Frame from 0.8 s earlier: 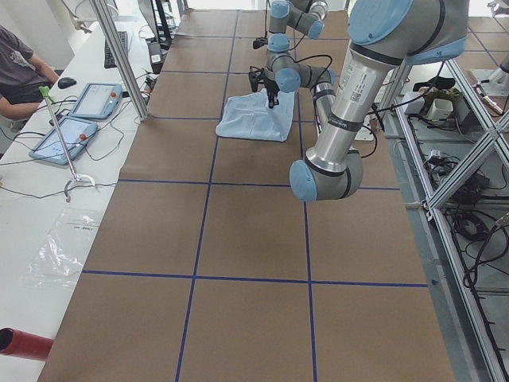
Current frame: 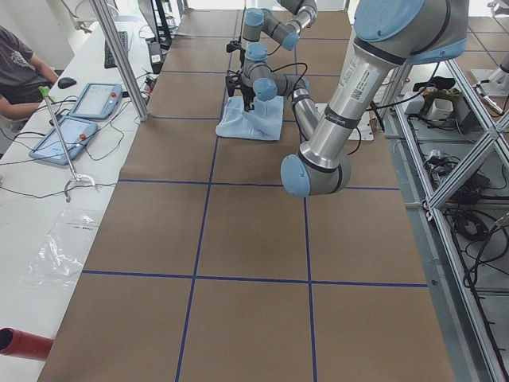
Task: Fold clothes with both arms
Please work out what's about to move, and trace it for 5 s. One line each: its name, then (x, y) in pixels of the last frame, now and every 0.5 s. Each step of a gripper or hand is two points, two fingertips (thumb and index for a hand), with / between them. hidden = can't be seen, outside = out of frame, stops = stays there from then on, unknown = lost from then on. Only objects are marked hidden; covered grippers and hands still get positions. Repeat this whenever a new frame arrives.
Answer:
robot's left gripper: (246, 111)/(246, 111) (237, 116)/(237, 116) (228, 119)/(228, 119) (226, 122)/(226, 122) (225, 126)/(223, 116) (216, 132)/(213, 117) (193, 152)/(195, 135) (170, 180)/(180, 162) (166, 233)/(184, 212) (181, 262)/(198, 239) (199, 276)/(211, 251)
robot's right gripper: (244, 88)/(244, 88) (236, 92)/(237, 92) (232, 96)/(232, 96) (229, 98)/(229, 98) (225, 99)/(231, 95) (219, 90)/(226, 82) (212, 64)/(216, 55) (216, 35)/(216, 27) (229, 18)/(227, 11) (239, 17)/(236, 11) (240, 16)/(239, 9)

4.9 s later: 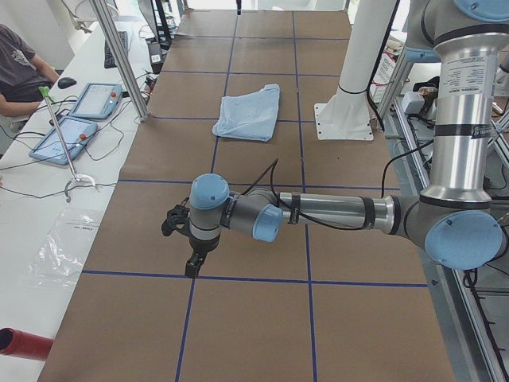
human hand on the left: outside (37, 64)/(43, 71) (38, 71)/(45, 78) (41, 82)/(49, 89) (44, 91)/(53, 100) (44, 91)/(54, 99) stops
robot's left gripper: (195, 275)/(209, 250) (213, 273)/(222, 247) (215, 269)/(223, 242) stops
robot's right gripper: (240, 16)/(239, 9) (241, 12)/(241, 6) (248, 9)/(250, 3) (254, 8)/(257, 3) stops

